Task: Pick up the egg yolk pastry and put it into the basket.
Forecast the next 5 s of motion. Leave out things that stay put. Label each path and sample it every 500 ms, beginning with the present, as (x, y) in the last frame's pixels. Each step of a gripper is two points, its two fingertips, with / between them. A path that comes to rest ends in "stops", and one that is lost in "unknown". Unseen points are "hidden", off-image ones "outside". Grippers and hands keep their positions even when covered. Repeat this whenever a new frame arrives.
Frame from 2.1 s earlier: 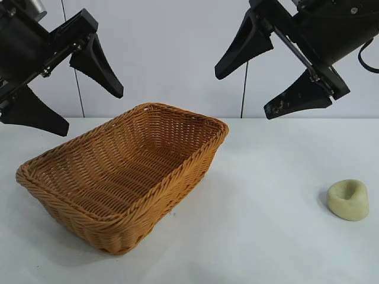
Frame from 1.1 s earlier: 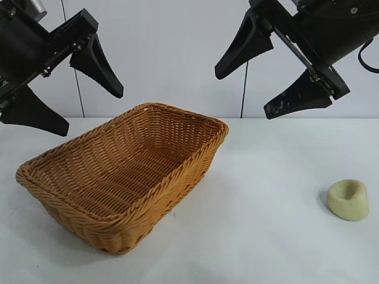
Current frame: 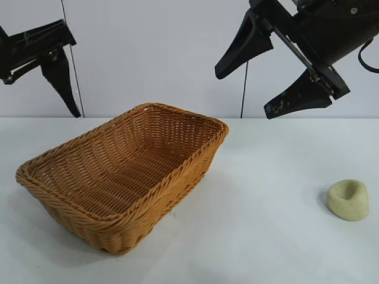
brown wicker basket: (123, 176) (123, 176) (123, 176) (131, 178) (142, 166) (150, 165) (158, 174) (159, 179) stops
left gripper: (78, 117)/(0, 139) (63, 139)/(3, 169) (79, 180)/(24, 217) (81, 208)/(45, 240) (64, 192)/(50, 198) (73, 175)/(55, 171) (82, 176)/(64, 169) (82, 168)/(58, 162) (82, 135)/(41, 132) (80, 103)/(25, 103) (47, 98)/(10, 98)

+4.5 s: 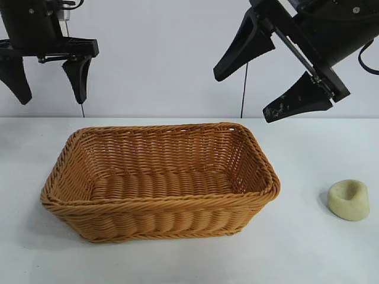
pale yellow egg yolk pastry: (348, 200) (348, 200) (348, 200) (348, 200) (348, 200) (348, 200) (348, 200) (348, 200) (348, 200) (351, 197) (352, 189)
left gripper: (81, 103)/(25, 104) (48, 98)/(11, 98) (11, 92)/(0, 92) outside outside outside outside outside outside outside outside
right gripper: (216, 79)/(266, 118) (216, 79)/(266, 119) (216, 79)/(266, 119) (216, 79)/(266, 119) (216, 79)/(266, 119) (217, 81)/(267, 120) (223, 84)/(273, 121) (285, 109)/(343, 120) (349, 141)/(378, 150) (347, 172)/(376, 173) (343, 195)/(371, 188)

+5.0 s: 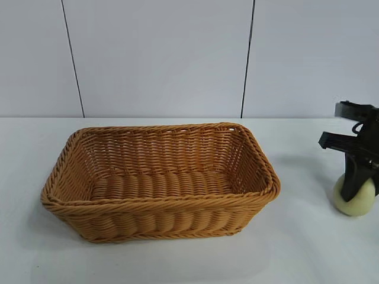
pale yellow egg yolk pastry: (354, 195) (322, 125) (277, 84) (191, 131) (175, 174) (175, 184) stops
right gripper: (346, 200)/(374, 194) (314, 132)/(340, 124) (269, 92)/(293, 82) (185, 140)/(205, 130) (159, 177)/(197, 167) (168, 127)/(222, 118) (246, 101)/(303, 96) (322, 91)/(378, 89) outside outside outside

